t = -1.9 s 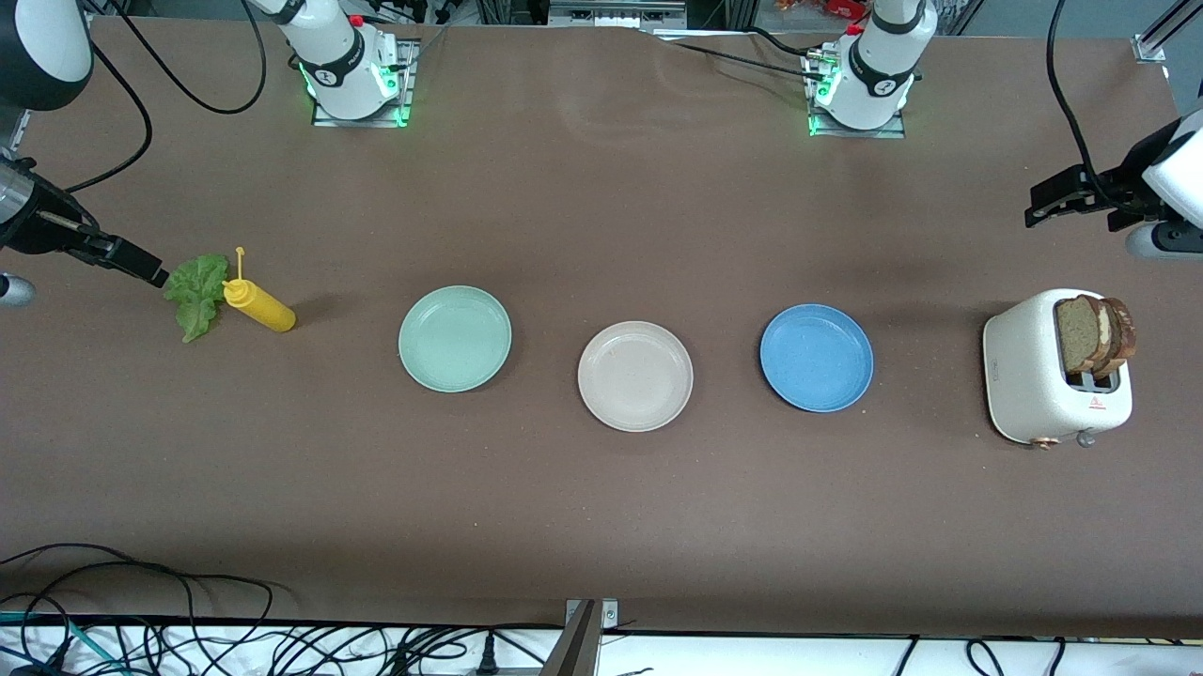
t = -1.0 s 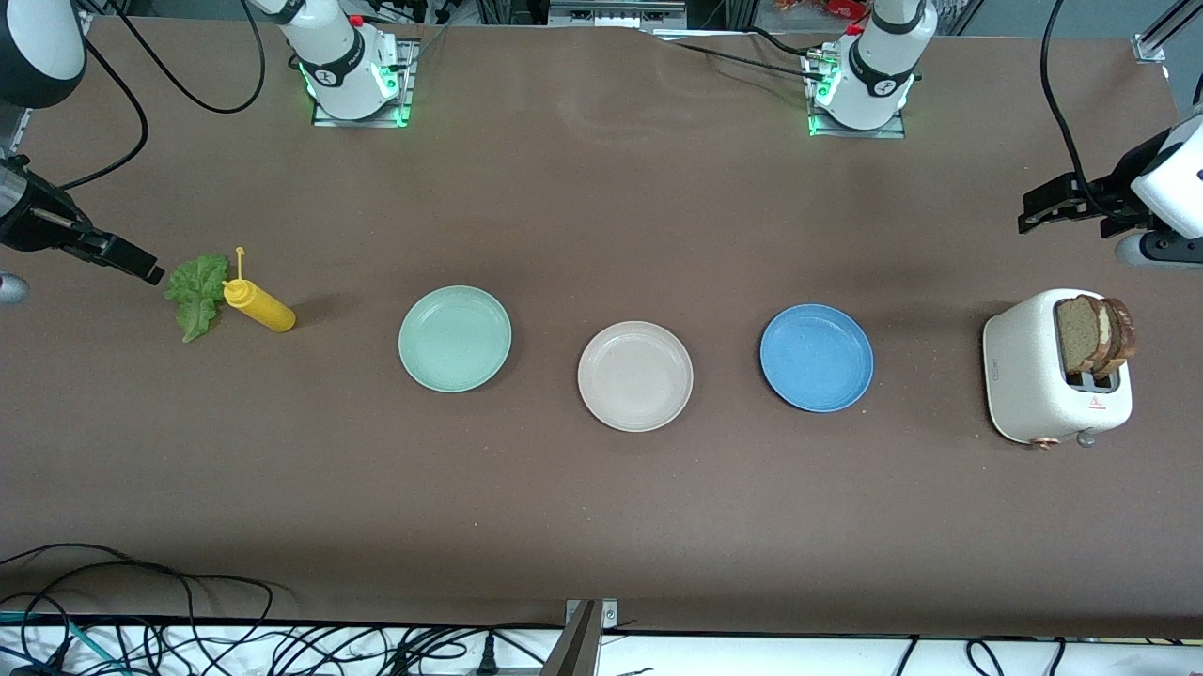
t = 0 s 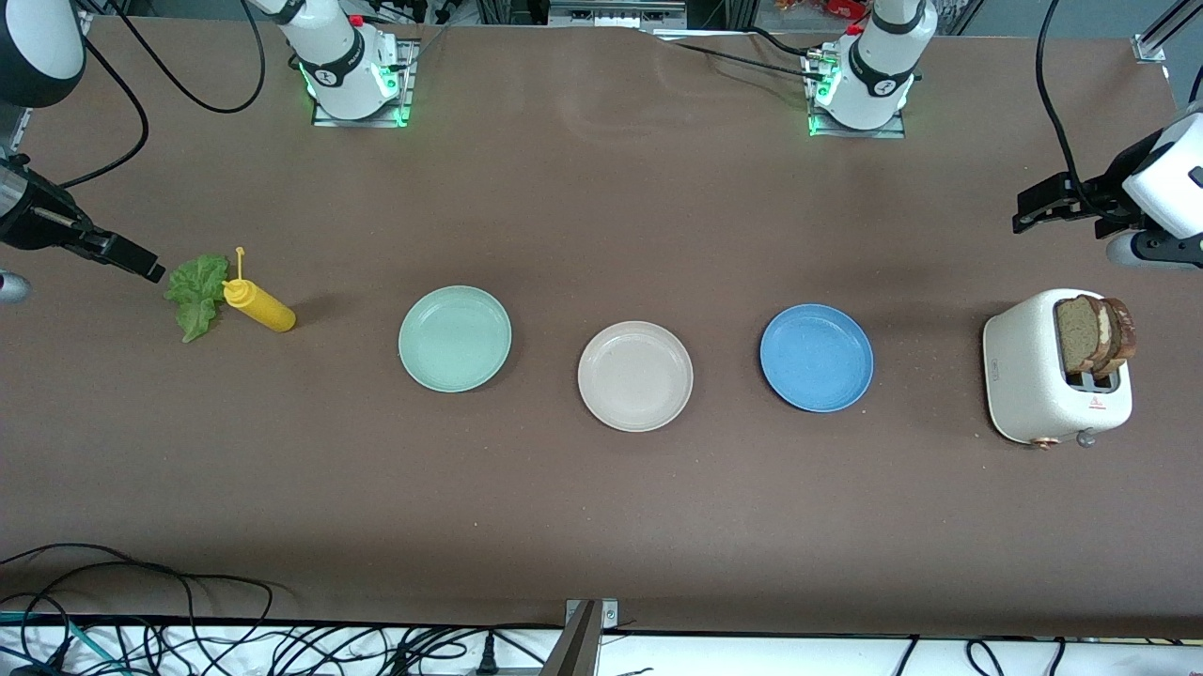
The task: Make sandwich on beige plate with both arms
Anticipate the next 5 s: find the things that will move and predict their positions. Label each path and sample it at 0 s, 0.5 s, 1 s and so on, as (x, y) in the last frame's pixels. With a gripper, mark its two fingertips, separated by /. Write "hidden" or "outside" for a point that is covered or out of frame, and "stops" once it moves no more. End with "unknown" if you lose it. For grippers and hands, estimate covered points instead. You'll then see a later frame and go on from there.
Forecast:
robot's left gripper: (1017, 224)/(1093, 229) (1016, 225)/(1092, 230) (1014, 227)/(1090, 233) (1010, 229)/(1085, 235) (1006, 229)/(1082, 235) (1003, 229)/(1079, 236) (1000, 233)/(1075, 240) (1000, 234)/(1075, 241) (1010, 260)/(1084, 267) (1059, 315)/(1128, 319) (1064, 352)/(1129, 357)

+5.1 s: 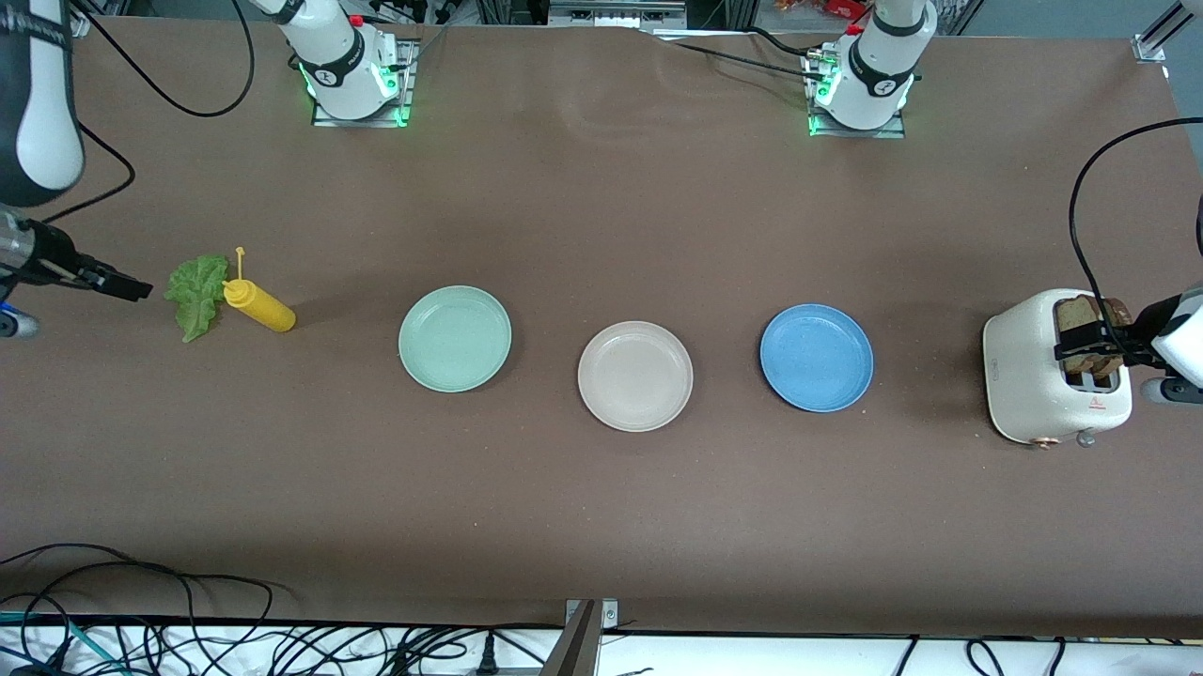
green lettuce leaf: (195, 295) (195, 295) (196, 295) (198, 295) (199, 293) (199, 291) (196, 289) (169, 293) (152, 290) (144, 282) (149, 278)
light brown bread slice: (1081, 336) (1081, 336) (1081, 336) (1081, 336) (1079, 336) (1077, 334) (1093, 326) (948, 302) (819, 297) (712, 308) (626, 325)
robot's left gripper: (1059, 353)/(1123, 359) (1057, 353)/(1119, 360) (1057, 349)/(1117, 356) (1048, 335)/(1101, 341) (1065, 334)/(1090, 338) (1081, 334)/(1089, 336) (1119, 322)/(1125, 324) (977, 299)/(982, 302) (795, 285)/(799, 288) (671, 311)/(675, 311) (640, 335)/(643, 334)
robot's right gripper: (90, 264)/(144, 290) (131, 277)/(180, 299) (142, 281)/(188, 302) (153, 283)/(191, 308) (170, 280)/(207, 305) (183, 284)/(213, 303) (190, 293)/(197, 297) (167, 298)/(173, 301) (119, 279)/(125, 281) (101, 265)/(107, 267) (140, 272)/(146, 275)

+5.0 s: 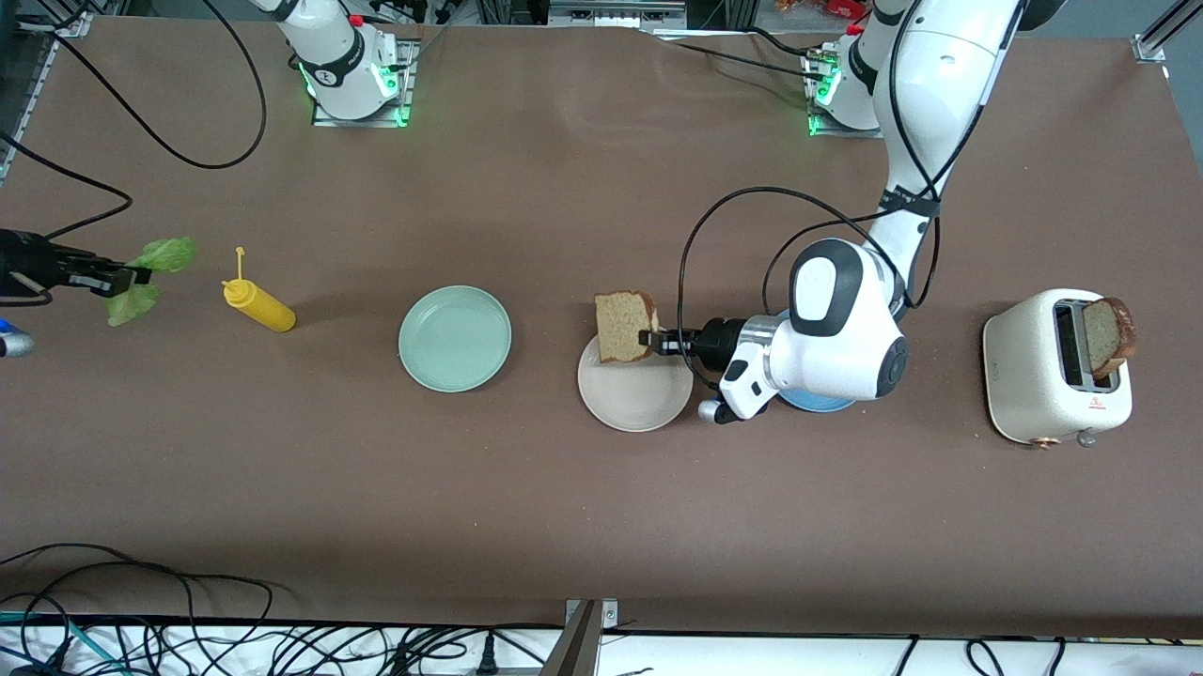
green lettuce leaf: (148, 278) (232, 293) (293, 316) (329, 320) (383, 333) (458, 354) (554, 367) (607, 369) (625, 370) (634, 368) (637, 368)
light brown bread slice: (626, 325) (611, 351) (617, 361) (631, 369) stops
robot's left gripper: (640, 334)/(643, 334) (628, 359)/(631, 358) (631, 368)/(635, 367) (636, 382)/(658, 380) (693, 406)/(734, 404) (771, 401)/(819, 403) (883, 388)/(946, 392) (985, 375)/(1051, 384) (1077, 360)/(1146, 368) (1102, 346)/(1176, 355) (1112, 346)/(1189, 355)
robot's right gripper: (139, 272)/(145, 275) (221, 288)/(227, 292) (285, 313)/(290, 318) (325, 324)/(329, 329) (362, 323)/(366, 329) (444, 352)/(447, 358) (548, 369)/(549, 376) (603, 367)/(604, 374) (615, 371)/(616, 377) (621, 371)/(621, 377) (634, 357)/(634, 366)

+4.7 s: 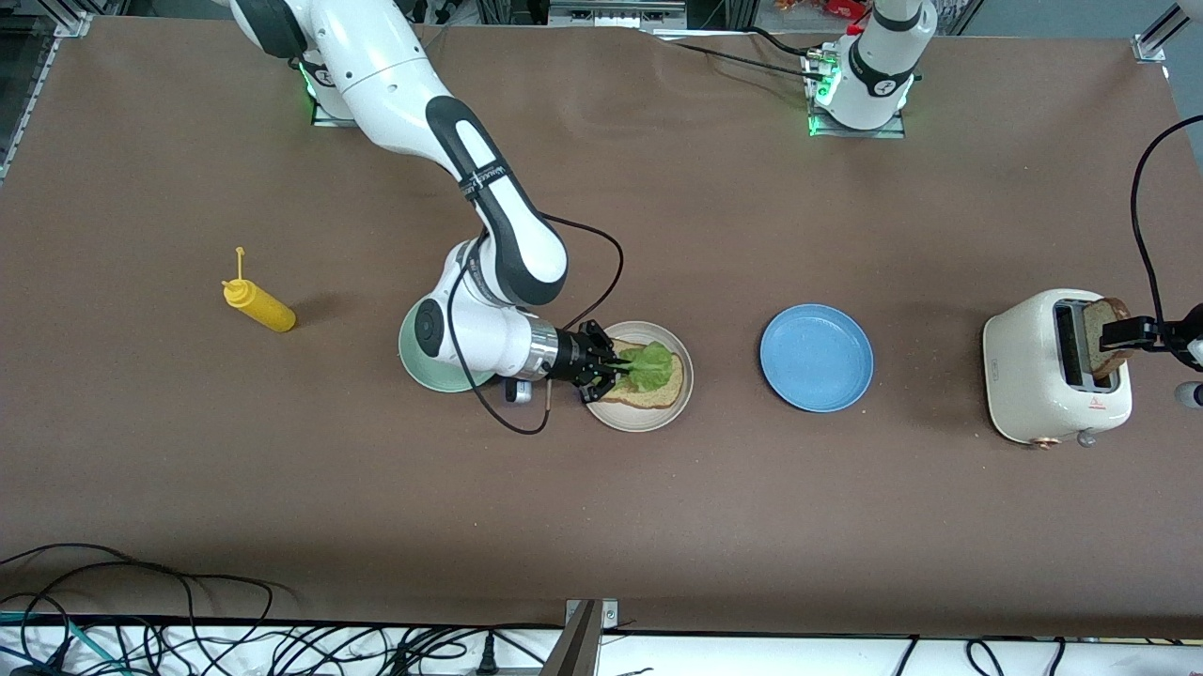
robot's left gripper: (1105, 344)/(1180, 353) (1118, 347)/(1196, 356) (1131, 344)/outside (1140, 342)/outside stops
robot's right gripper: (626, 366)/(626, 373) (633, 350)/(635, 374) (619, 345)/(623, 396) (518, 309)/(536, 365) (341, 264)/(380, 309) (206, 251)/(260, 269) (149, 270)/(205, 262) (154, 281)/(208, 255) (160, 286)/(203, 248) (144, 288)/(180, 245) (186, 315)/(214, 271)

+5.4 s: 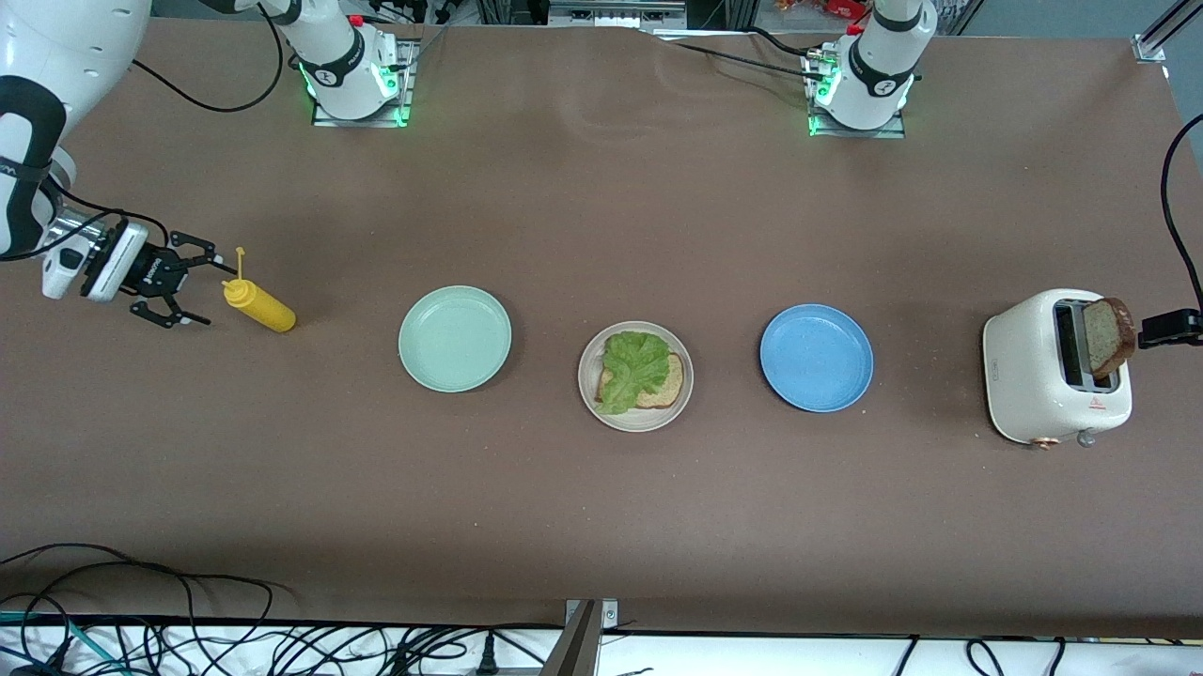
yellow mustard bottle: (261, 304) (261, 304) (264, 310) (258, 322) (243, 338) (227, 350) (245, 336) (322, 309) (427, 281) (503, 272) (517, 293)
robot's right gripper: (212, 320)/(236, 274) (239, 329)/(261, 283) (260, 339)/(280, 296) (272, 337)/(280, 321) (263, 354)/(268, 343) (247, 367)/(250, 361) (262, 355)/(268, 350) (327, 353)/(334, 348) (459, 306)/(465, 299) (514, 296)/(517, 290) (523, 316)/(524, 310)

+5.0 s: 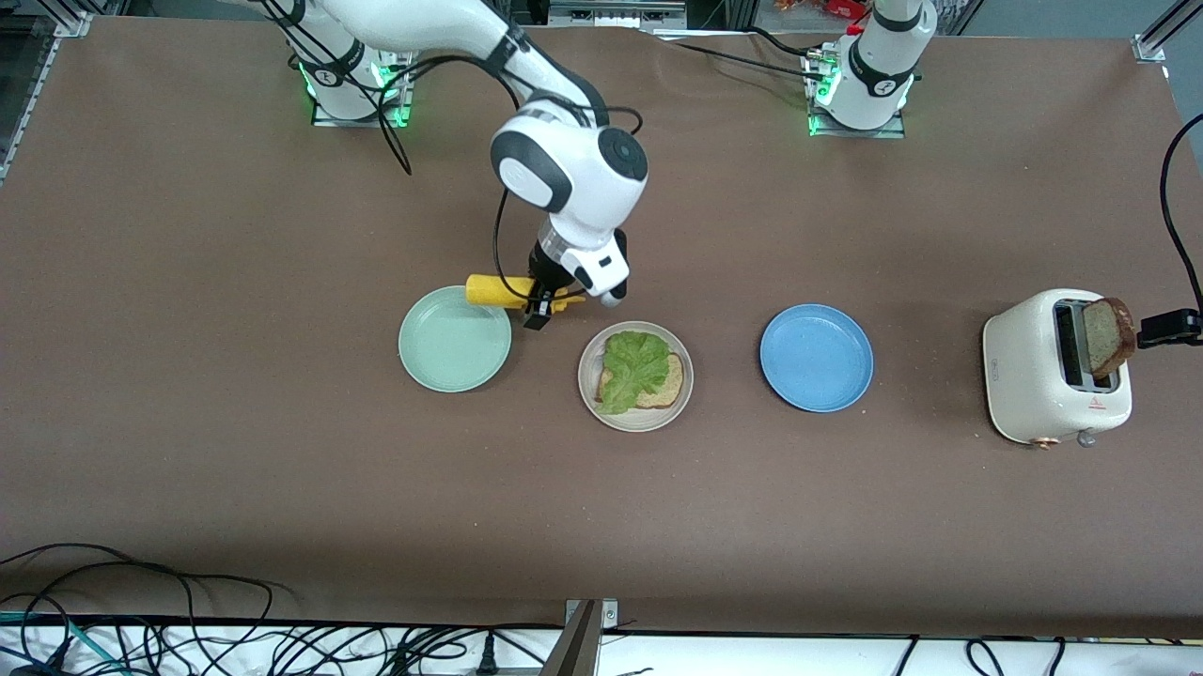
yellow mustard bottle: (517, 293) (526, 327) (530, 338) (479, 341) (391, 339) (313, 321) (280, 308) (277, 293) (275, 283) stops
dark-crusted bread slice: (1107, 338) (1107, 338) (1107, 338) (1107, 338) (1107, 338) (1107, 338) (1108, 338) (1110, 338) (1113, 336) (1119, 331) (1130, 315)
robot's left gripper: (1143, 340)/outside (1143, 340)/outside (1143, 340)/outside (1143, 340)/outside (1140, 335)/outside (1132, 331)/(1201, 333) (1105, 323)/(1165, 323) (1112, 318)/(1138, 318) (1122, 318)/(1128, 318) (1125, 317)/(1130, 317) (1164, 289)/(1169, 289)
robot's right gripper: (524, 316)/(524, 310) (530, 347)/(530, 341) (532, 361)/(532, 355) (514, 369)/(515, 362) (406, 358)/(408, 350) (321, 336)/(325, 328) (309, 326)/(311, 318) (300, 307)/(301, 300) (298, 286)/(299, 279) stops

